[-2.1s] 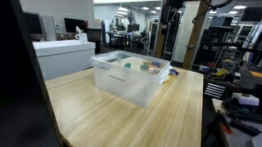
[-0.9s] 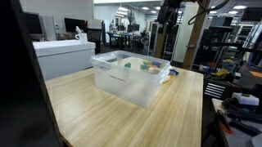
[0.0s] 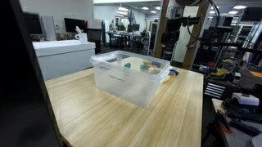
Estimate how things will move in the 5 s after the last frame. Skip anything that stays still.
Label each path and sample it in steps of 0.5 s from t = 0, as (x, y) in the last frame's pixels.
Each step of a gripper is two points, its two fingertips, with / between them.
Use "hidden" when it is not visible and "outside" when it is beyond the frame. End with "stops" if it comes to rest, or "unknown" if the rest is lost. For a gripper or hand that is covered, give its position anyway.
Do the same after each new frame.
tan wooden block: (156, 72) (156, 72) (156, 72) (156, 72) (157, 68) (155, 46) (149, 41) (141, 80) (140, 81) stops
gripper: (172, 48)/(164, 51) (169, 59)/(162, 62) (164, 66)/(157, 70) (159, 68)/(153, 72) (159, 66)/(154, 69) (155, 40)/(150, 41) (149, 35)/(145, 35) (150, 38)/(145, 38) (164, 41)/(158, 43) (166, 54)/(159, 57) (163, 59)/(156, 63)

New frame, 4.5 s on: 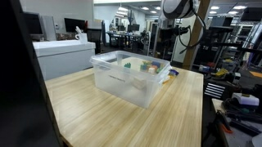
orange and white toy bricks: (153, 69) (153, 69) (153, 69) (153, 69) (153, 69) (151, 57) (148, 39) (150, 40) (143, 63) (140, 71) (137, 75)
gripper: (166, 55)/(159, 58) (162, 59)/(156, 63) (159, 62)/(152, 66) (156, 66)/(150, 70) (156, 68)/(151, 72) (156, 64)/(151, 67) (152, 38)/(147, 39) (152, 40)/(150, 40) (145, 50)/(143, 53) (143, 44)/(140, 45) (154, 44)/(149, 47)

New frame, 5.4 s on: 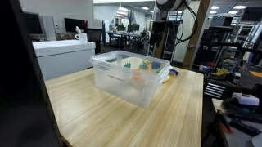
blue cube: (156, 65) (156, 65) (156, 65) (156, 65) (156, 65) (157, 65) (158, 65) (159, 65) (157, 63) (154, 61) (151, 61)
gripper: (157, 48)/(152, 51) (160, 55)/(156, 59) (165, 54)/(159, 58) (164, 57)/(158, 60) (160, 59)/(153, 63) (159, 62)/(152, 66) (162, 63)/(154, 67) (163, 64)/(157, 67) (154, 48)/(148, 50) (146, 38)/(140, 38) (153, 50)/(148, 51)

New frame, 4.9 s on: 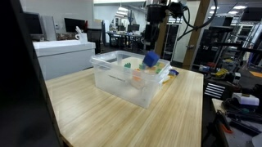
blue cube: (151, 59) (148, 70) (146, 81) (144, 85) stops
yellow toy brick: (162, 66) (162, 66) (162, 66) (162, 66) (162, 66) (162, 66) (161, 64) (153, 51) (140, 42) (138, 59) (135, 90)
gripper: (152, 49)/(148, 50) (153, 44)/(147, 44) (162, 40)/(155, 42) (168, 50)/(161, 53) (168, 56)/(161, 59) (166, 60)/(159, 64) (164, 65)/(158, 68) (155, 50)/(151, 52) (142, 41)/(137, 42) (141, 46)/(138, 47) (152, 36)/(146, 36)

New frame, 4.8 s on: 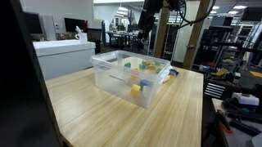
orange and white toy bricks: (135, 74) (135, 74) (135, 74) (135, 74) (135, 74) (135, 74) (135, 74) (135, 74) (135, 74) (135, 74) (123, 75)
yellow, brown and white brick stack: (152, 68) (152, 68) (152, 68) (152, 68) (152, 68) (152, 68) (151, 68) (150, 66) (145, 52) (139, 42) (138, 81)
gripper: (145, 39)/(140, 39) (162, 40)/(156, 42) (169, 54)/(163, 58) (164, 61)/(157, 65) (159, 62)/(153, 67) (154, 64)/(148, 69) (154, 65)/(148, 70) (150, 65)/(146, 68) (149, 53)/(146, 54) (137, 40)/(134, 40) (143, 42)/(139, 43)

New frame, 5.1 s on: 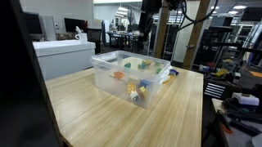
red and white toy brick: hidden hidden hidden hidden hidden hidden (164, 57) (150, 40) (153, 50) (137, 74) (136, 75)
gripper: (145, 41)/(140, 42) (159, 42)/(154, 44) (175, 48)/(168, 52) (173, 58)/(166, 62) (172, 66)/(164, 69) (169, 67)/(164, 69) (164, 58)/(160, 59) (148, 41)/(144, 41) (149, 47)/(146, 48) (155, 41)/(149, 42) (165, 42)/(157, 44)

